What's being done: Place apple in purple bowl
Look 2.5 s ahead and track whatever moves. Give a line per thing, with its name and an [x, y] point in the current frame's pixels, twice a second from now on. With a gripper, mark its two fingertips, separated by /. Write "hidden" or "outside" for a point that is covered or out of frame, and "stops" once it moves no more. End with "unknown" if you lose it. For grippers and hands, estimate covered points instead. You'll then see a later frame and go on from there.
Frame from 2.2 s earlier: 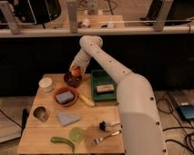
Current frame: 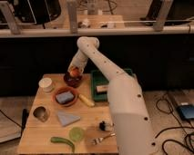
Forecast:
red apple: [75, 72] [74, 72] [72, 72] [72, 72] [72, 72] [71, 79]
robot's right gripper: [74, 75]/[73, 75] [73, 76]/[72, 75] [72, 76]/[71, 75] [76, 77]/[66, 74] [80, 77]/[63, 72] [80, 77]/[63, 72]

